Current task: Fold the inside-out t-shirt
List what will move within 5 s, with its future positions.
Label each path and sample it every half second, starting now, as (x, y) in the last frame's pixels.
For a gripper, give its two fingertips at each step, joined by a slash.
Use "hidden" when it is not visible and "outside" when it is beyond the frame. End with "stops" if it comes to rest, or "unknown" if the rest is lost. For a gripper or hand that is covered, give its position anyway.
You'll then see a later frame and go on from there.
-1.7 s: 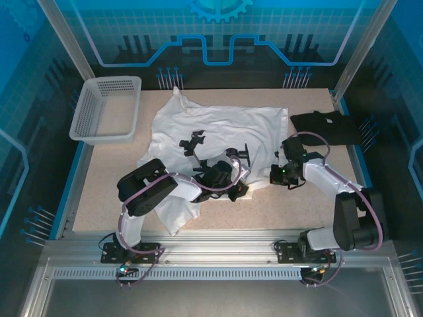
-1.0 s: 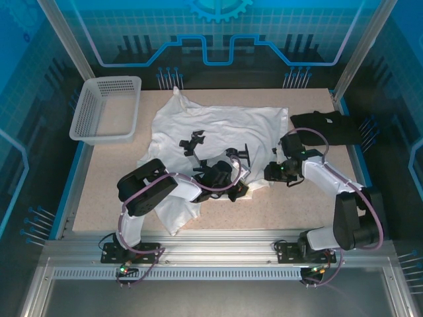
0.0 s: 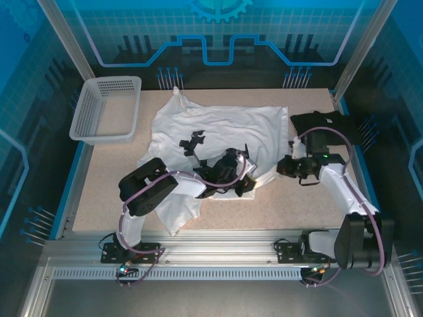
white t-shirt: (208, 152) (208, 151) (208, 151) (213, 148) (217, 146) (217, 146) (217, 146) (217, 146) (217, 144) (215, 132) (202, 141)
robot's left gripper: (255, 184)/(255, 184) (224, 175)/(231, 179) (173, 196)/(185, 196) (202, 182)/(213, 182) (215, 165)/(227, 166) (218, 199)/(228, 205) (224, 199)/(233, 206) (226, 202)/(233, 208) (214, 201)/(215, 201) (155, 124)/(156, 124) (79, 79)/(80, 79)
robot's right gripper: (277, 169)/(277, 169) (295, 160)/(296, 160) (289, 159)/(289, 160) (289, 159)/(289, 159) (290, 158)/(290, 158) (290, 158)/(290, 158) (290, 158)/(290, 158) (290, 158)/(290, 158) (293, 157)/(293, 157) (313, 121)/(313, 121) (356, 109)/(356, 109)

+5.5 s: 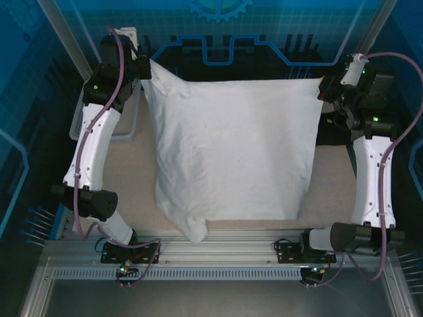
white t-shirt: (230, 149) (226, 161) (222, 174) (219, 176) (211, 149) (209, 143) (214, 147) (218, 151) stops
robot's left gripper: (137, 57)/(138, 57) (98, 57)/(99, 57) (22, 70)/(23, 71) (158, 72)/(158, 72) (173, 85)/(184, 85) (168, 118)/(180, 114) (169, 182)/(181, 177) (177, 200)/(189, 196) (169, 208)/(183, 205) (169, 224)/(181, 223) (176, 223)/(176, 223)
robot's right gripper: (324, 80)/(325, 81) (350, 78)/(350, 78) (405, 105)/(406, 105) (308, 90)/(309, 90) (269, 99)/(276, 99) (257, 141)/(267, 143) (270, 171)/(277, 174) (286, 178)/(293, 182) (294, 181)/(303, 187) (295, 187)/(304, 193) (300, 186)/(309, 194)

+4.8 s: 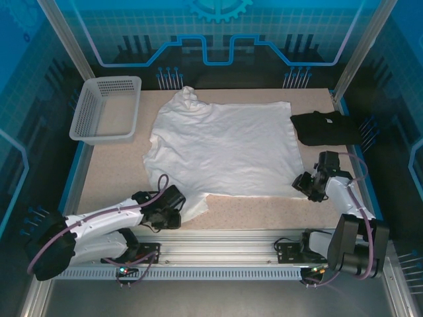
white t-shirt: (219, 153) (219, 153) (219, 153) (220, 151) (222, 143) (223, 137) stops
robot's left gripper: (172, 224)/(177, 224) (178, 219)/(179, 219) (180, 215)/(181, 215) (174, 206)/(174, 206) (166, 181)/(166, 181) (163, 158)/(163, 158) (163, 151)/(164, 150) (167, 137)/(167, 137) (162, 134)/(172, 131) (167, 162)/(178, 157) (163, 173)/(173, 169)
robot's right gripper: (296, 186)/(305, 193) (303, 189)/(311, 197) (305, 194)/(308, 197) (308, 192)/(308, 192) (308, 182)/(308, 183) (304, 160)/(304, 160) (305, 152)/(305, 152) (296, 141)/(297, 141) (291, 140)/(298, 142) (286, 162)/(293, 164) (292, 172)/(299, 173)

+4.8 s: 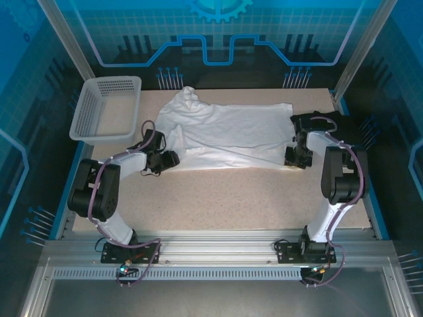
white t-shirt: (223, 135) (224, 140) (224, 144) (225, 148) (223, 152) stops
robot's left gripper: (165, 167)/(176, 162) (159, 177)/(169, 172) (158, 171)/(169, 166) (163, 177)/(172, 172) (159, 183)/(167, 177) (153, 174)/(160, 167) (152, 175)/(160, 168) (152, 177)/(160, 170) (149, 175)/(157, 168) (164, 157)/(174, 153) (169, 152)/(176, 150)
robot's right gripper: (289, 166)/(295, 167) (298, 175)/(305, 176) (291, 161)/(298, 163) (288, 175)/(294, 176) (286, 167)/(293, 168) (200, 164)/(208, 156) (186, 170)/(190, 165) (211, 144)/(216, 143) (226, 154)/(235, 152) (252, 170)/(261, 169) (261, 173)/(270, 173)

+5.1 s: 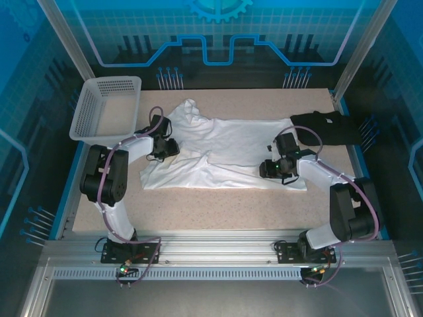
white t-shirt: (222, 153) (221, 152) (220, 151) (219, 151) (219, 151) (219, 153) (219, 162) (218, 170) stops
robot's left gripper: (169, 154)/(175, 152) (170, 154)/(170, 154) (166, 150)/(167, 150) (161, 148)/(163, 148) (154, 149)/(162, 144) (162, 168)/(171, 162) (160, 191)/(167, 184) (154, 184)/(162, 176) (166, 136)/(175, 129) (170, 128)/(180, 122) (172, 125)/(181, 120)
robot's right gripper: (263, 173)/(271, 173) (269, 176)/(276, 177) (271, 177)/(278, 178) (271, 177)/(277, 177) (270, 172)/(278, 172) (275, 170)/(284, 173) (278, 188)/(285, 193) (288, 171)/(298, 178) (296, 139)/(306, 145) (289, 139)/(297, 143) (293, 143)/(295, 144)

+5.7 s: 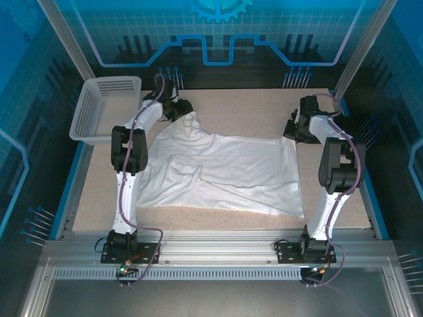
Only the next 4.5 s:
white t-shirt: (218, 170) (218, 170) (218, 170) (218, 170) (218, 169) (217, 174) (217, 179) stops
robot's left gripper: (181, 116)/(190, 112) (187, 117)/(193, 114) (189, 116)/(189, 115) (188, 111)/(188, 111) (180, 113)/(180, 113) (165, 132)/(165, 132) (153, 148)/(153, 148) (151, 170)/(152, 170) (146, 178)/(153, 173) (153, 157)/(161, 151)
robot's right gripper: (289, 136)/(289, 136) (288, 136)/(288, 136) (288, 137)/(288, 137) (290, 134)/(290, 134) (296, 139)/(296, 139) (301, 159)/(301, 159) (303, 170)/(303, 170) (298, 181)/(302, 183) (263, 161)/(275, 161) (182, 179)/(192, 171)

